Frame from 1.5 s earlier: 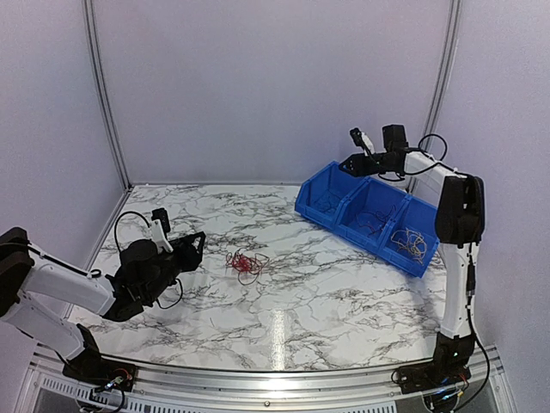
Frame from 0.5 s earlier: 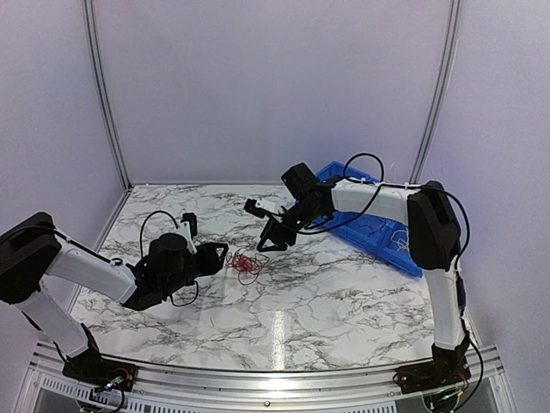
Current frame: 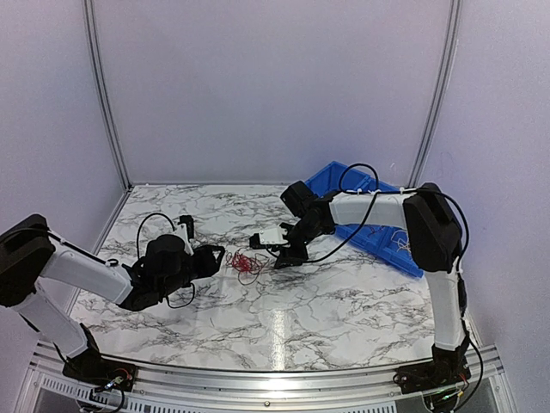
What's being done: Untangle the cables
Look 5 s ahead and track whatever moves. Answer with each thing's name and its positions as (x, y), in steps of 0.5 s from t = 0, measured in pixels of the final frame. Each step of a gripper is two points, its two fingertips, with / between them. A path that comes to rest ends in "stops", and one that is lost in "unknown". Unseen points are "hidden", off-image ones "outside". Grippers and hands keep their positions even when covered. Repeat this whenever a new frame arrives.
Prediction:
red cable: (245, 262) (236, 253) (227, 244) (219, 236) (231, 244) (231, 233) (259, 191) (262, 200) (264, 206) (258, 226) (241, 256)
red cable: (246, 265) (237, 258) (228, 252) (220, 246) (235, 258) (230, 266) (250, 297) (262, 300) (271, 303) (266, 301) (251, 290)
robot's left gripper: (211, 253)/(223, 250) (208, 250)/(219, 247) (214, 256)/(228, 256) (194, 246)/(208, 251) (213, 233)/(229, 237) (202, 239)/(208, 237) (193, 245)/(199, 241) (217, 229)/(231, 229) (257, 246)/(267, 256) (280, 238)/(280, 238) (250, 203)/(250, 203)
robot's right gripper: (276, 268)/(273, 252) (267, 268)/(264, 258) (259, 246)/(259, 246) (239, 212)/(239, 211) (235, 219)/(235, 219) (233, 212)/(233, 212) (281, 122)/(281, 122) (278, 133)/(277, 133) (272, 130)/(272, 130) (261, 145)/(265, 134) (281, 218)/(288, 205)

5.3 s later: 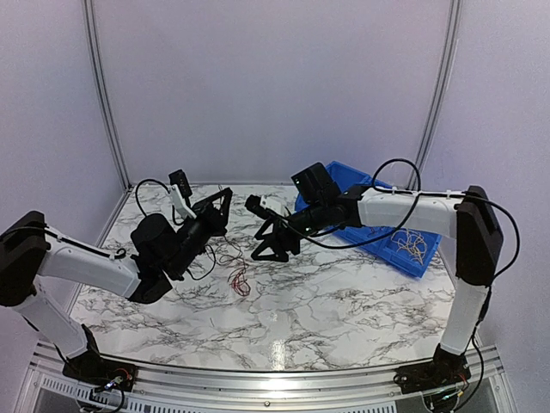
red cable: (228, 250) (206, 243) (187, 208) (165, 160) (148, 123) (171, 179) (193, 236) (206, 238) (217, 238) (235, 232) (320, 163)
red cable: (240, 281) (219, 269) (226, 271) (233, 270) (239, 269) (242, 268) stops
robot's left gripper: (230, 192)/(230, 192) (210, 174)/(211, 174) (205, 170)/(206, 169) (195, 135)/(196, 135) (142, 83)/(142, 82) (162, 121)/(162, 121) (200, 164)/(200, 164) (206, 167)/(207, 166) (218, 161)/(218, 160) (217, 166)/(229, 158) (214, 187)/(224, 182)
robot's right gripper: (254, 256)/(258, 237) (234, 269)/(236, 251) (217, 268)/(217, 268) (227, 261)/(228, 258) (246, 271)/(248, 269) (255, 221)/(260, 207) (242, 193)/(246, 174) (217, 222)/(219, 205) (214, 221)/(213, 207) (233, 192)/(233, 192) (308, 118)/(308, 118)

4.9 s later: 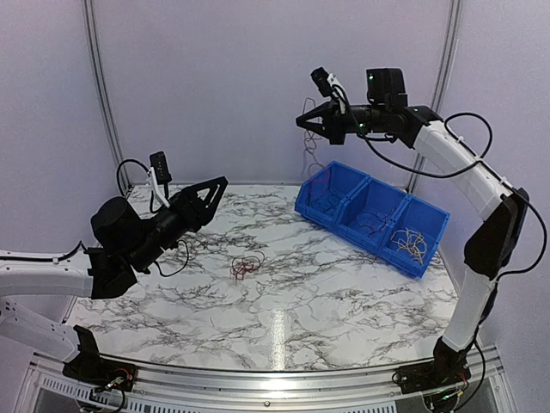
red cable: (315, 161) (345, 173) (378, 192) (373, 214) (368, 222) (368, 222) (368, 222) (368, 222) hidden hidden hidden
red cable: (246, 266) (246, 266) (246, 266) (246, 266) (246, 266) (246, 266) (247, 270) (253, 278) (253, 278) (253, 278) (249, 263)
robot's left gripper: (215, 185)/(226, 181) (212, 189)/(223, 184) (211, 192)/(222, 187) (209, 196)/(222, 191) (208, 232)/(226, 228) (222, 246)/(236, 243) (226, 256)/(238, 254) (225, 258)/(237, 257) (229, 269)/(241, 271) (215, 273)/(228, 274) (215, 272)/(228, 273)
robot's right gripper: (298, 123)/(298, 123) (351, 126)/(351, 126) (378, 142)/(378, 142) (366, 179)/(370, 177) (370, 174)/(379, 168) (285, 245)/(289, 237) (262, 253)/(266, 247) (266, 258)/(269, 252) (271, 266)/(273, 258) (247, 276)/(250, 267) (252, 271)/(252, 270)

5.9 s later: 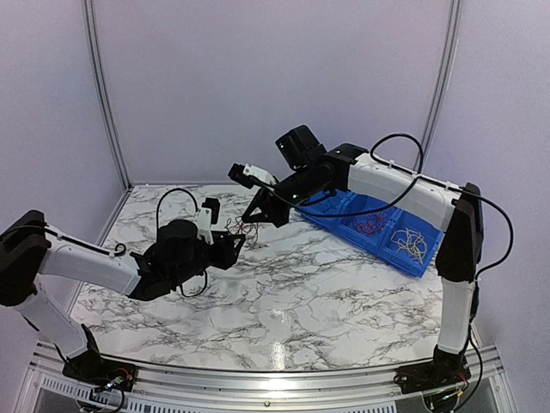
red cable: (242, 231) (239, 235) (244, 214) (243, 215) (243, 215) (245, 216) (253, 204) (260, 189) (277, 178) (284, 182) (304, 187)
robot's left gripper: (227, 234)/(243, 237) (223, 228)/(223, 228) (224, 246)/(235, 247) (247, 245)/(254, 246) (250, 249)/(256, 251) (257, 242)/(260, 243) (257, 246)/(258, 246) (227, 261)/(228, 261) (195, 272)/(196, 272) (187, 272)/(187, 271) (177, 273)/(177, 273)
robot's right gripper: (244, 220)/(244, 220) (244, 207)/(244, 207) (251, 188)/(251, 188) (251, 188)/(251, 187) (251, 187)/(251, 187) (251, 191)/(251, 191) (261, 163)/(261, 163) (312, 109)/(312, 109) (370, 86)/(371, 85) (391, 92)/(391, 92) (435, 110)/(435, 110)

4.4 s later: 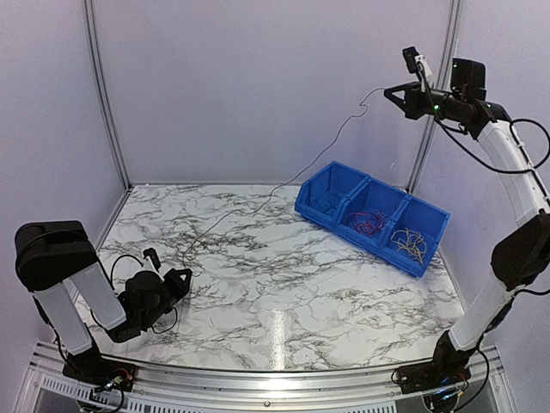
red cable: (280, 182) (300, 186) (316, 197) (320, 216) (322, 225) (325, 231) (340, 217) (361, 199) (377, 198) (377, 210) (373, 215)
robot's left gripper: (189, 271)/(190, 271) (178, 273)/(179, 273) (186, 257)/(187, 257) (253, 199)/(253, 198) (288, 190)/(288, 190) (290, 195)/(290, 195) (279, 209)/(288, 208) (253, 239)/(263, 238) (252, 238)/(262, 236) (252, 239)/(262, 237) (236, 233)/(248, 231)
robot's right gripper: (385, 93)/(386, 93) (433, 106)/(433, 107) (432, 130)/(432, 130) (397, 187)/(399, 187) (370, 176)/(380, 170) (313, 207)/(315, 192) (335, 152)/(335, 152) (373, 140)/(373, 140) (390, 170)/(391, 170) (389, 174)/(390, 174) (386, 180)/(399, 170)

